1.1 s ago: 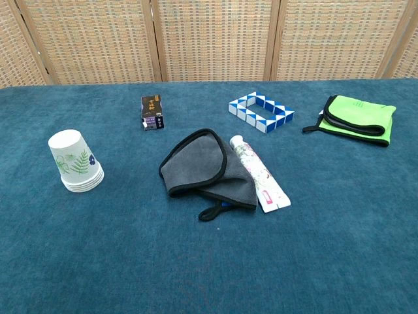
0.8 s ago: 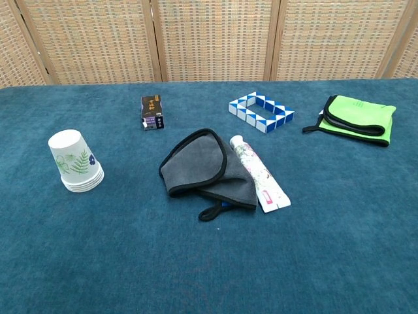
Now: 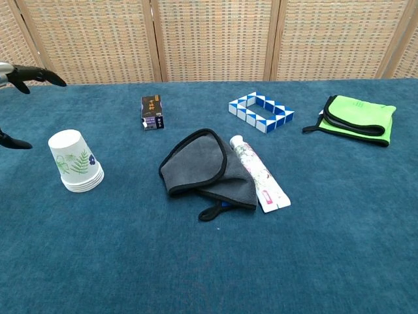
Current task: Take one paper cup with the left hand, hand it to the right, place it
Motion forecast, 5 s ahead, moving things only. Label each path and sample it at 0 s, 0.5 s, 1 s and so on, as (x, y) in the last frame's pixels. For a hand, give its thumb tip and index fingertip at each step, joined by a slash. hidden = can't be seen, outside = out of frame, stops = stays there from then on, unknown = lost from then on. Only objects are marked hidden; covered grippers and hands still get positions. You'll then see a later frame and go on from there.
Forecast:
stack of floral paper cups: (76, 161) (76, 161) (76, 161) (80, 152) (107, 124) (174, 86) (230, 78) (263, 74) (271, 78) (272, 80) (271, 77)
single floral paper cup: (77, 164) (77, 164) (77, 164) (81, 155) (109, 127) (178, 88) (235, 80) (268, 75) (276, 79) (277, 81) (275, 76)
left robot hand: (31, 147)/(65, 85) (48, 169)/(80, 124) (62, 167)/(82, 135) (67, 160)/(84, 126) (93, 132)/(104, 97) (158, 93)/(162, 60) (215, 81)/(212, 63) (249, 74)/(243, 61) (257, 78)/(251, 65) (260, 81)/(253, 68) (260, 85)/(253, 71)
right robot hand: outside outside outside outside outside outside outside (376, 84)/(355, 30) (329, 86)/(305, 41) (297, 81)/(282, 55) (294, 73)/(277, 54)

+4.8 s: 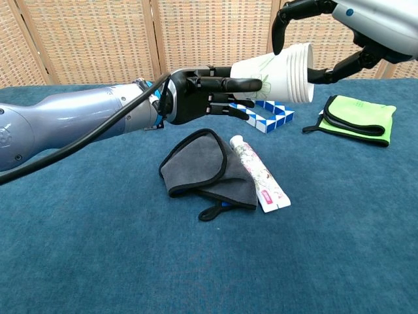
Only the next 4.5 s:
stack of floral paper cups: (272, 76) (269, 78) (270, 76) (270, 75) (263, 77) (223, 71) (143, 88) (71, 114) (65, 133) (67, 137)
single floral paper cup: (276, 75) (274, 78) (274, 75) (276, 73) (287, 71) (361, 78) (385, 121) (385, 161) (382, 179) (382, 183)
left robot hand: (261, 84)/(253, 71) (259, 87)/(252, 73) (259, 87)/(252, 73) (260, 87)/(252, 73) (254, 88)/(247, 74) (213, 78)/(206, 64) (131, 97)/(138, 66) (58, 121)/(76, 93) (31, 117)/(57, 60) outside
right robot hand: (295, 73)/(276, 54) (293, 73)/(279, 56) (294, 67)/(283, 58) (295, 63)/(285, 59) (303, 57)/(295, 54) (359, 48)/(349, 50) (386, 99)/(379, 101) (399, 137)/(356, 112) (415, 84)/(373, 41) outside

